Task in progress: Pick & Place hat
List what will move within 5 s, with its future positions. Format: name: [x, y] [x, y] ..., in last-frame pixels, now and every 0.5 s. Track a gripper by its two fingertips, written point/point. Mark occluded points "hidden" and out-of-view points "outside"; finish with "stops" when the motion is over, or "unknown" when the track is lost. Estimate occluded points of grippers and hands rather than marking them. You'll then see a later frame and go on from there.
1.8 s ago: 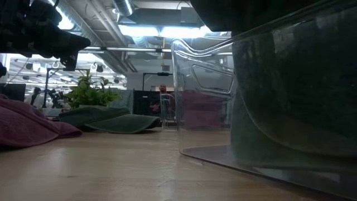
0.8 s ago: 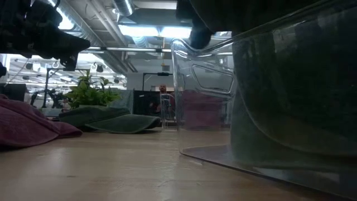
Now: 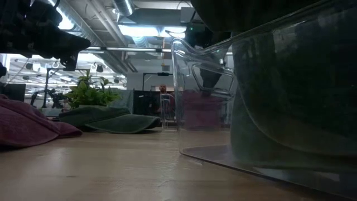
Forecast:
robot's right gripper: [204, 92]/[204, 93] [207, 100]/[207, 103] [207, 90]/[207, 98] [211, 79]/[208, 92] [214, 57]/[207, 73] [215, 21]/[211, 40] outside/[231, 7] outside outside outside outside

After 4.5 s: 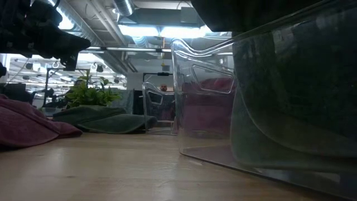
robot's right gripper: outside outside outside outside outside outside outside outside [284, 13]/[278, 27] [286, 21]/[278, 34] [288, 42]/[279, 53]

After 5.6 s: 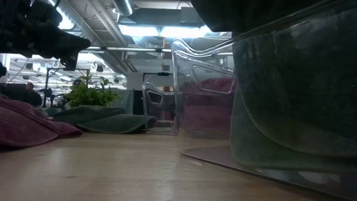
robot's left gripper: [90, 45]/[90, 44] [90, 45]/[90, 44] [86, 38]/[86, 38] [82, 22]/[82, 21] [78, 29]/[78, 29] [53, 20]/[53, 19] [68, 6]/[68, 6] [45, 11]/[45, 11] [1, 27]/[0, 27] [16, 39]/[14, 38] [17, 52]/[7, 43]

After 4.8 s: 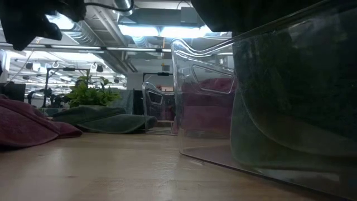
maroon baseball cap: [27, 123] [27, 123] [27, 123] [27, 123] [27, 123] [27, 123] [27, 123] [27, 123] [27, 123] [28, 122] [31, 116]
robot's left gripper: [16, 49]/[9, 43] [17, 53]/[6, 44] [27, 66]/[20, 60] [9, 93]/[4, 89] [8, 112]/[3, 110] [10, 119]/[0, 116] [8, 132]/outside [6, 136]/outside [5, 136]/[3, 135] [13, 128]/[11, 128] [20, 110]/[18, 108]

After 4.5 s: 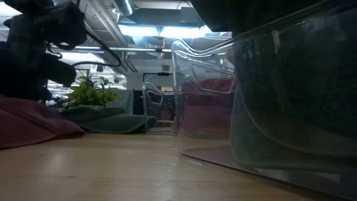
maroon baseball cap: [28, 122] [31, 116] [41, 105] [52, 96] [65, 87] [84, 68] [95, 44] [109, 32] [129, 33] [149, 37] [171, 39]
robot's left gripper: [13, 127]/[11, 127] [21, 108]/[19, 107] [51, 78]/[50, 76] [70, 59]/[69, 56] [86, 40]/[85, 36] [99, 24]/[98, 20] outside outside outside outside [170, 0]/outside

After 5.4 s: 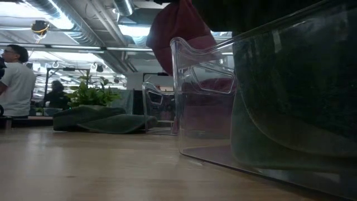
maroon baseball cap: [182, 39] [193, 42] [204, 52] [207, 60] [207, 70] [204, 80] [205, 86] [205, 88] stops
robot's left gripper: outside [187, 0]/outside [196, 3]/[195, 3] [196, 16]/[195, 16] [197, 34]/[196, 34] [202, 43]/[200, 43] [209, 53]/[207, 54] [212, 67]/[210, 68] [211, 69]/[208, 70] [209, 54]/[205, 57] [204, 24]/[200, 25]

